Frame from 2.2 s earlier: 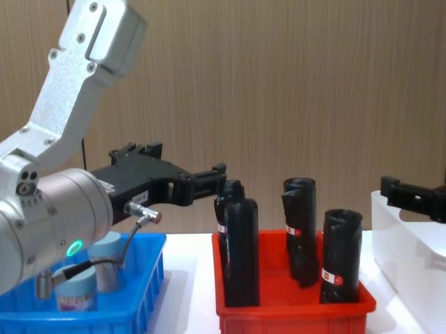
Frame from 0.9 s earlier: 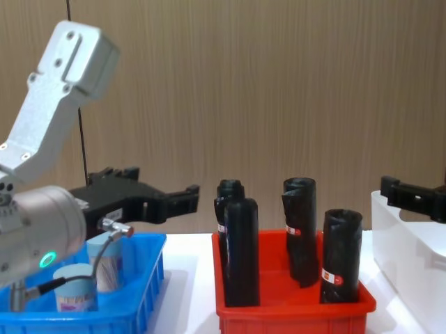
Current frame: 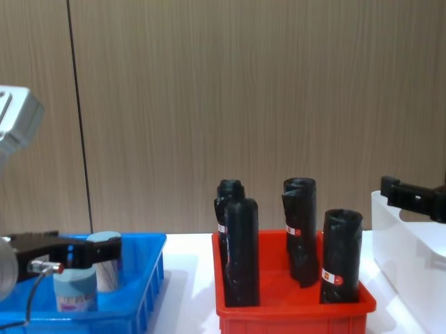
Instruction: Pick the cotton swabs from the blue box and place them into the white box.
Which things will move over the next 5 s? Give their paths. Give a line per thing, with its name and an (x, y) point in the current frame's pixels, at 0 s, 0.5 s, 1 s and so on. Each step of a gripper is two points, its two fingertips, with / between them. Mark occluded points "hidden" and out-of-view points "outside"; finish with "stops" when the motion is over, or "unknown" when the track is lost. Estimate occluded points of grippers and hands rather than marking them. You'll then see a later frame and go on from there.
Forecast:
cotton swab jar with blue lid: (76, 294) (76, 294) (76, 294) (77, 294) (80, 290) (97, 260) (122, 229) (155, 209) (190, 198) (225, 192) (244, 194)
left gripper: (117, 246)/(55, 237) (100, 268)/(38, 262) (99, 276)/(43, 271) (102, 282)/(60, 278) (103, 279)/(72, 275) (120, 247)/(91, 242) (144, 216)/(116, 208) (176, 197)/(149, 187) (210, 184)/(184, 173) (241, 178)/(218, 166) (259, 179)/(236, 166)

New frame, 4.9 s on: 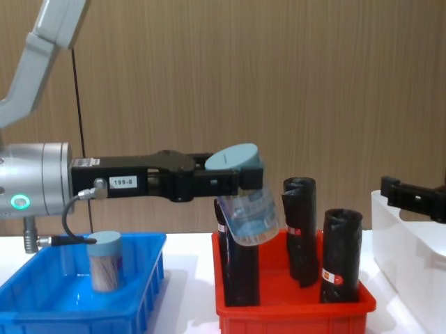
cotton swab jar with blue lid: (243, 194) (248, 196) (251, 197) (252, 197) (252, 197) (252, 197) (251, 197) (248, 199) (245, 199) (243, 200) (313, 185)
left gripper: (259, 179)/(236, 166) (263, 180)/(240, 167) (265, 181)/(242, 168) (266, 181)/(242, 168) (266, 181)/(242, 168) (266, 181)/(242, 168) (266, 181)/(242, 168) (266, 181)/(242, 168) (266, 183)/(242, 166) stops
right gripper: (385, 186)/(445, 174) (380, 188)/(443, 175) (360, 198)/(418, 178) (331, 215)/(379, 183) (293, 231)/(334, 191) (268, 238)/(305, 195) (248, 239)/(279, 199) (234, 234)/(256, 203) (228, 232)/(246, 205) (226, 232)/(245, 206) (295, 215)/(316, 192)

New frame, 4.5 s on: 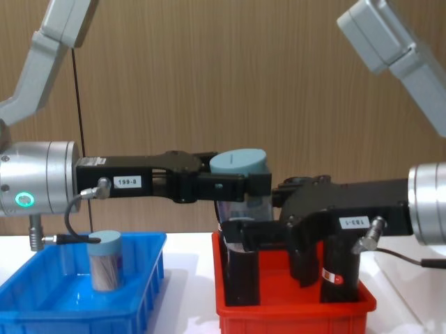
cotton swab jar with blue lid: (243, 200) (313, 185) (383, 170) (439, 152) hidden hidden hidden hidden hidden hidden hidden
left gripper: (268, 184)/(242, 164) (268, 184)/(242, 164) (268, 184)/(242, 164) (268, 184)/(242, 164) (268, 184)/(242, 164) (268, 184)/(242, 164) (268, 184)/(242, 164) (272, 192)/(240, 171) (272, 197)/(232, 174) (267, 197)/(220, 174) (258, 194)/(206, 170)
right gripper: (226, 232)/(245, 206) (295, 215)/(316, 192) (363, 198)/(388, 177) (418, 178)/(445, 163) outside outside outside (429, 204)/(445, 194) (408, 201)/(445, 190) (390, 192)/(445, 181) (385, 186)/(445, 174)

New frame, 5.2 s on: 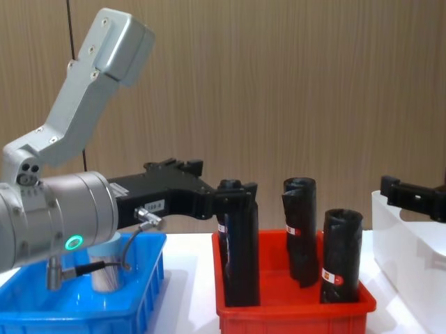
black garbage bag roll: (341, 266) (341, 266) (341, 266) (341, 266) (341, 266) (341, 266) (341, 266) (340, 266) (333, 263) (333, 226) (369, 175)
left gripper: (253, 191)/(199, 168) (238, 181)/(179, 159) (223, 171)/(160, 150) stops
right gripper: (385, 186)/(445, 174) (385, 186)/(445, 174) (385, 186)/(445, 174) (379, 194)/(441, 182) (364, 208)/(422, 195) (341, 227)/(394, 211) (321, 242)/(368, 225) (312, 242)/(349, 227) (308, 231)/(336, 220) (315, 185)/(340, 176) (354, 131)/(379, 123)

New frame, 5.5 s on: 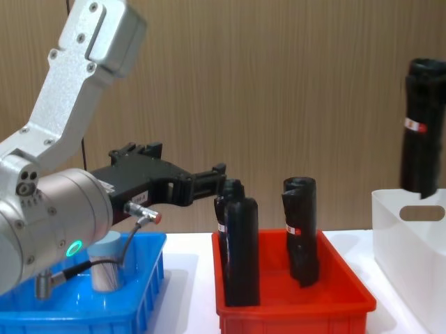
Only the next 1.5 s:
right gripper: (410, 85)/(436, 78) (420, 108)/(439, 100) (430, 130)/(443, 122) (440, 153)/(445, 144)

